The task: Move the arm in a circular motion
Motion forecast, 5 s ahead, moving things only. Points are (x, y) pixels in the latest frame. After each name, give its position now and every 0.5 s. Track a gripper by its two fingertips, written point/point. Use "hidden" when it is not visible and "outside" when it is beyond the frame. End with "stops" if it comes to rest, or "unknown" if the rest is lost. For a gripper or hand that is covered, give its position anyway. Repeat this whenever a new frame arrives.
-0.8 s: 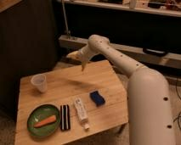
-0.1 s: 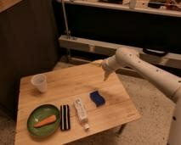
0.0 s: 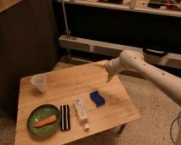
robot gripper: (94, 65)/(107, 82) (102, 76)/(116, 95) (78, 76)/(96, 94) (54, 77)/(76, 92) (41, 70)/(64, 82) (45, 64)/(66, 75) (61, 64)/(79, 78) (80, 69)/(95, 87) (92, 79)/(106, 98) (81, 87)/(99, 106) (57, 83)/(79, 98)

